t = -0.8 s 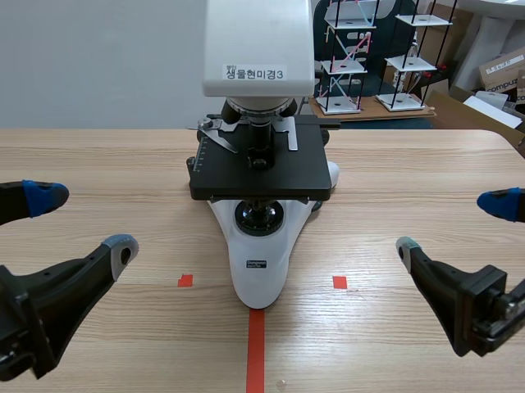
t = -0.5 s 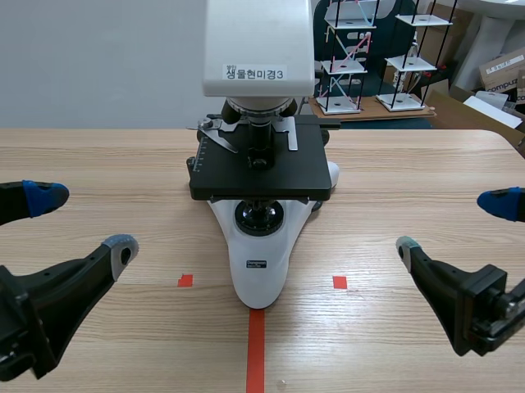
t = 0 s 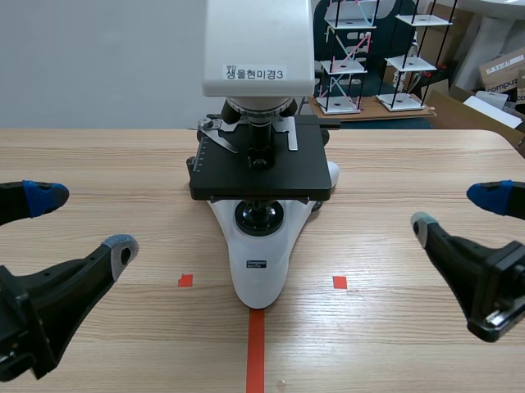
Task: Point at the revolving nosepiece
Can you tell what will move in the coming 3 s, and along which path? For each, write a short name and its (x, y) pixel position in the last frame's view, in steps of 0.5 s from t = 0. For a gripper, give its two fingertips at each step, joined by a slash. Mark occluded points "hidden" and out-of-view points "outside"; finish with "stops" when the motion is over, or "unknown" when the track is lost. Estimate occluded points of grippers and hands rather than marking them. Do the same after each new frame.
robot's right gripper: (425, 225)/(479, 195) (414, 161)/(416, 160) (359, 128)/(361, 127) (344, 129)/(346, 128) stops

